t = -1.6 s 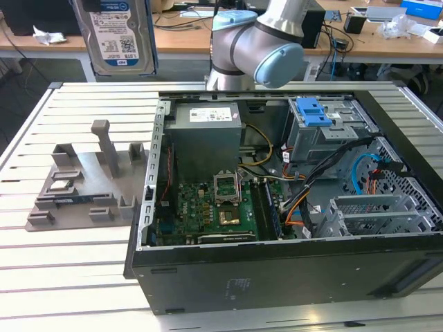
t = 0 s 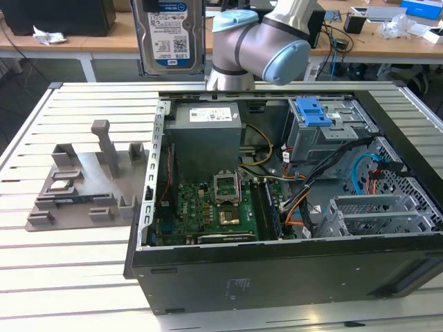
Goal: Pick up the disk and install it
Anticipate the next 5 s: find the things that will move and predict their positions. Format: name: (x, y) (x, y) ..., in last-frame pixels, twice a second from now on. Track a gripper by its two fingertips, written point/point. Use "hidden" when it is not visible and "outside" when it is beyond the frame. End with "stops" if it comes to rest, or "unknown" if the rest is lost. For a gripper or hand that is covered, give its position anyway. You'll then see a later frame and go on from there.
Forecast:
hard disk in blue caddy: (169, 25) (177, 26) (186, 27) (195, 29) (202, 30) (206, 31) (211, 31) (215, 32) (219, 33) (223, 34) (228, 35)
black robot gripper: (151, 11)/(155, 5) (160, 12)/(163, 6) (168, 14)/(171, 7) (177, 15)/(180, 9) (185, 16)/(187, 10) (189, 17)/(191, 11) (194, 18)/(195, 11) (198, 18)/(200, 12) (203, 19)/(204, 13) (207, 20)/(208, 14) (212, 21)/(213, 15)

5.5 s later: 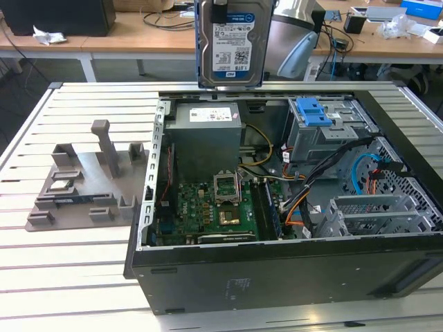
hard disk in blue caddy: (234, 36) (238, 37) (244, 38) (248, 40) (252, 43) (256, 46) (260, 48) (264, 51) (268, 53) (272, 56) (276, 59)
black robot gripper: (219, 22)/(219, 16) (223, 23)/(223, 17) (228, 25)/(228, 19) (233, 27)/(233, 20) (237, 30)/(236, 23) (241, 32)/(239, 25) (244, 35)/(243, 27) (248, 38)/(246, 30) (251, 39)/(249, 32) (255, 42)/(253, 34) (259, 46)/(257, 37)

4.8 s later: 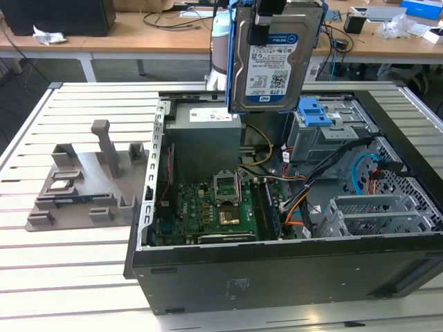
hard disk in blue caddy: (274, 57) (278, 61) (282, 63) (286, 65) (290, 68) (294, 71) (298, 73) (301, 77) (304, 82) (307, 86) (310, 91)
black robot gripper: (258, 44)/(255, 36) (262, 47)/(259, 39) (265, 49)/(263, 41) (269, 52)/(267, 44) (274, 55)/(270, 46) (278, 58)/(274, 49) (282, 61)/(278, 51) (284, 65)/(280, 55) (287, 69)/(282, 59) (289, 73)/(284, 62) (293, 78)/(288, 67)

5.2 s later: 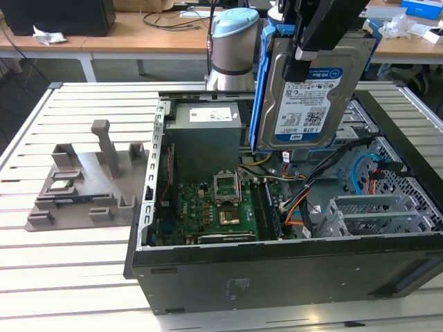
hard disk in blue caddy: (311, 93) (315, 99) (319, 105) (323, 110) (327, 116) (331, 121) (332, 121) (333, 121) (334, 121) (335, 121) (344, 122)
black robot gripper: (294, 80)/(289, 69) (298, 86)/(293, 75) (302, 92)/(296, 80) (306, 98)/(300, 86) (310, 104)/(303, 91) (314, 110)/(307, 97) (314, 110)/(307, 97) (314, 110)/(307, 97) (314, 110)/(307, 97) (316, 110)/(309, 97) (326, 110)/(319, 97)

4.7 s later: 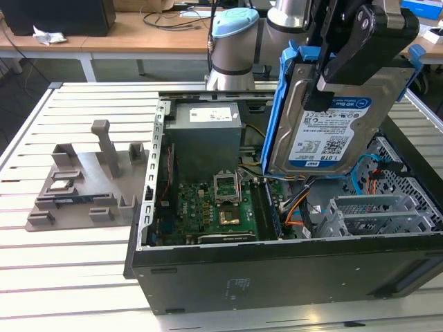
hard disk in blue caddy: (336, 121) (350, 122) (360, 123) (364, 123) (369, 124) (375, 126) (381, 129) (386, 132) (391, 136) (400, 137) (407, 137)
black robot gripper: (316, 110)/(310, 97) (332, 110)/(325, 97) (344, 111)/(336, 98) (349, 112)/(340, 99) (354, 113)/(345, 100) (361, 115)/(351, 102) (368, 118)/(358, 104) (374, 122)/(363, 108) (380, 126)/(368, 112) (391, 126)/(379, 113) (400, 127)/(387, 113)

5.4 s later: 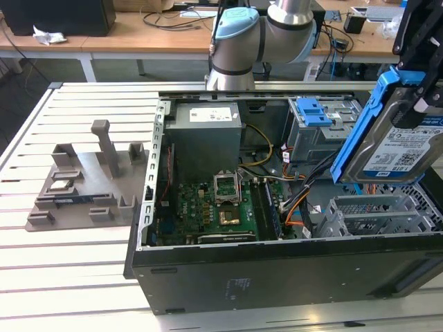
hard disk in blue caddy: (413, 137) (418, 138) (420, 141) (419, 147) (419, 150) (419, 154) (419, 157) (419, 158) (419, 158) (418, 159) (416, 161)
black robot gripper: (406, 127)/(392, 113) (413, 128)/(399, 114) (415, 132)/(401, 118) (414, 138)/(400, 124) (414, 142)/(401, 128) (414, 146)/(401, 131) (415, 149)/(402, 135) (416, 150)/(403, 136) (416, 150)/(403, 136) (415, 152)/(402, 138) (413, 155)/(400, 140)

